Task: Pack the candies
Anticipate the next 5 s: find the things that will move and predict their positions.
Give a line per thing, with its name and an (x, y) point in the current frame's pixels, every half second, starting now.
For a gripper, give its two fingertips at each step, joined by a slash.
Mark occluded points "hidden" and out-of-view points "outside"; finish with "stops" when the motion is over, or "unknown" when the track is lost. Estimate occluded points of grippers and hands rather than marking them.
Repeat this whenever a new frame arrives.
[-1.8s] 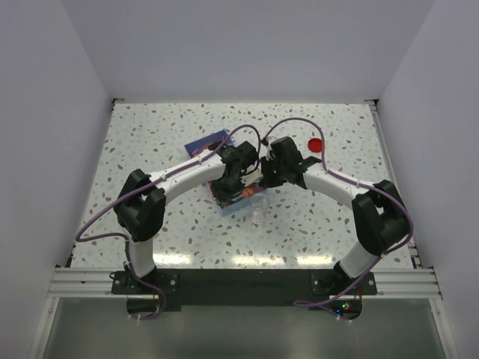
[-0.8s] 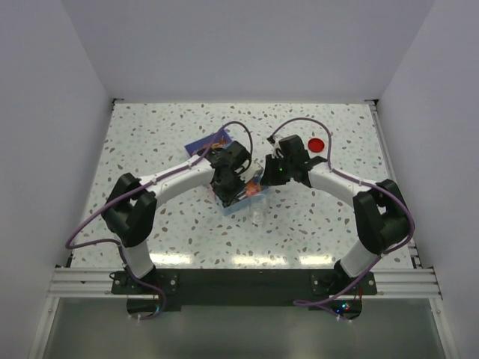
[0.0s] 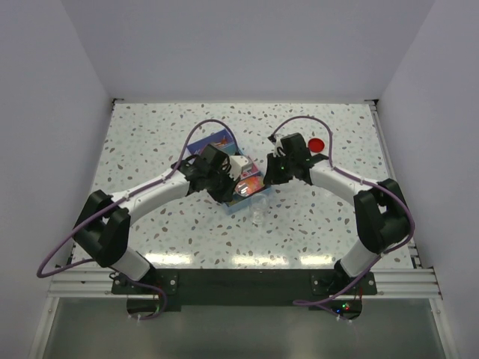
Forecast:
metal scoop: (245, 188) (245, 189) (242, 186) (239, 184) (236, 184) (238, 192) (239, 198) (242, 200) (245, 201) (249, 201) (251, 202)
robot's left gripper: (230, 198)/(231, 200) (229, 199)/(231, 201) (225, 197)/(226, 200) (216, 195)/(218, 198) (209, 190)/(210, 193) (212, 194)/(212, 197) (213, 195)/(213, 199) (217, 196)/(217, 199) (219, 194)/(219, 197) stops
robot's right gripper: (265, 181)/(266, 181) (260, 180)/(274, 178) (262, 172)/(280, 169) (267, 169)/(287, 165) (273, 168)/(295, 163) (292, 168)/(319, 165) (296, 172)/(324, 170) stops

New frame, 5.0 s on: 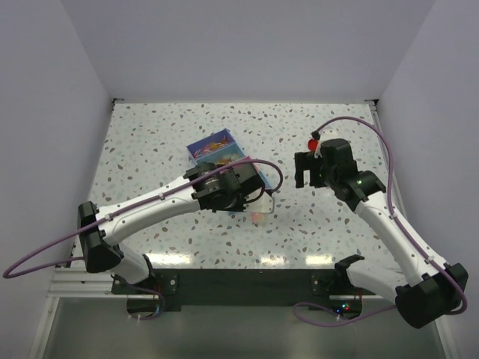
metal scoop: (251, 202) (251, 203) (244, 190) (236, 178) (236, 177) (238, 176) (241, 173) (240, 173) (240, 173) (241, 175) (238, 179)
robot's left gripper: (222, 195)/(222, 198) (221, 193)/(221, 197) (210, 179)/(211, 182) (213, 181)/(214, 185) (214, 183)/(216, 186) (213, 180)/(216, 186) (212, 177)/(218, 192) (215, 175)/(219, 186) (219, 176)/(221, 181) (220, 180)/(221, 183) (219, 183)/(220, 186)
robot's right gripper: (296, 176)/(323, 172) (291, 177)/(317, 172) (268, 176)/(286, 171) (253, 171)/(263, 170) (253, 170)/(253, 170) (255, 172)/(255, 172) (257, 169)/(257, 170) (257, 168)/(257, 168) (256, 169)/(256, 169) (257, 170)/(257, 171) (257, 177)/(257, 177)

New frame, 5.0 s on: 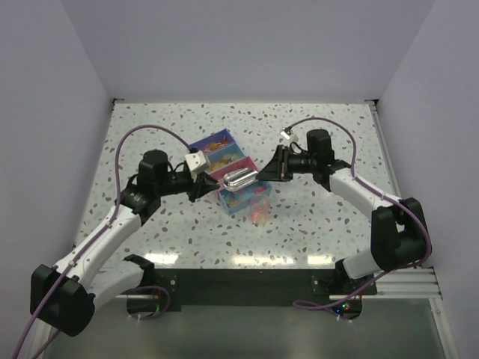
metal scoop: (237, 179) (224, 177) (226, 191) (228, 194) (231, 195) (232, 195) (236, 195) (243, 193) (248, 191) stops
robot's left gripper: (217, 182)/(219, 185) (209, 176)/(210, 179) (212, 189)/(214, 191) (218, 188)/(220, 190) (223, 189)/(225, 191) (224, 191)/(225, 193) (222, 198)/(224, 200) (232, 199)/(234, 201) stops
robot's right gripper: (257, 177)/(259, 178) (270, 171)/(282, 172) (266, 175)/(281, 174) (264, 179)/(278, 177) (264, 179)/(271, 178) stops

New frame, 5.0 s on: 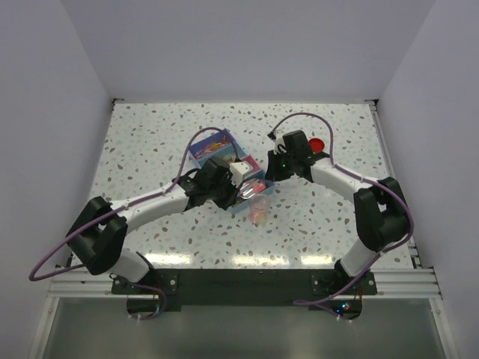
metal scoop: (248, 190) (247, 189) (244, 188) (239, 190) (238, 191) (240, 196) (243, 199) (245, 200) (246, 198) (248, 198) (235, 178)
robot's left gripper: (233, 200)/(235, 202) (231, 201)/(233, 203) (224, 198)/(226, 200) (216, 192)/(218, 195) (213, 193)/(214, 196) (218, 196)/(219, 199) (219, 195)/(220, 199) (220, 195)/(221, 199) (222, 193)/(222, 197) (223, 194)/(223, 197) (212, 179)/(213, 183)
robot's right gripper: (267, 178)/(268, 177) (268, 187)/(279, 184) (269, 177)/(287, 173) (279, 175)/(301, 171) (281, 178)/(304, 173) (282, 181)/(304, 176) (281, 182)/(304, 177) (281, 183)/(304, 179) (281, 184)/(303, 180) (280, 184)/(302, 180) (271, 163)/(290, 161)

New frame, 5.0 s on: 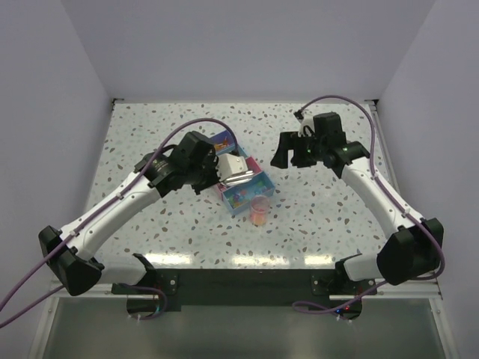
metal scoop: (235, 178) (243, 170) (241, 168) stops
robot's left gripper: (212, 179)/(213, 183) (224, 176)/(225, 179) (221, 177)/(223, 180) (222, 171)/(229, 185) (220, 179)/(227, 192) (224, 177)/(228, 185) (223, 176)/(225, 181) (220, 174)/(224, 180) (222, 172)/(225, 176) (223, 175)/(225, 177) (222, 178)/(224, 180)
robot's right gripper: (271, 163)/(290, 161) (258, 161)/(265, 162) (258, 162)/(258, 162) (256, 163)/(256, 163) (258, 162)/(259, 162) (257, 161)/(258, 161) (257, 161)/(257, 161) (257, 159)/(257, 159) (257, 160)/(257, 161) stops

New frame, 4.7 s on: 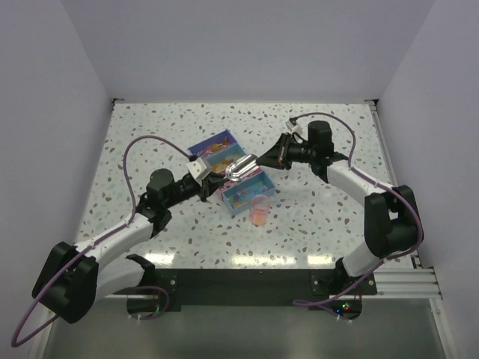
metal scoop: (239, 169) (238, 170) (238, 170) (223, 165) (213, 160) (211, 162) (209, 161) (207, 160) (208, 163) (211, 169) (212, 172)
robot's left gripper: (224, 176)/(226, 179) (222, 178)/(223, 180) (221, 177)/(223, 180) (208, 170)/(210, 173) (198, 160)/(199, 163) (198, 164)/(200, 167) (196, 159)/(197, 162) (192, 155)/(193, 158) (195, 161)/(196, 164) (196, 165)/(197, 168) (198, 169)/(199, 171)
robot's right gripper: (257, 161)/(257, 161) (256, 163)/(256, 163) (257, 164)/(257, 164) (257, 139)/(267, 142) (248, 151)/(257, 150) (240, 152)/(248, 149) (242, 152)/(242, 152) (243, 155)/(243, 155) (243, 155)/(243, 155) (243, 156)/(243, 155) (239, 158)/(239, 158)

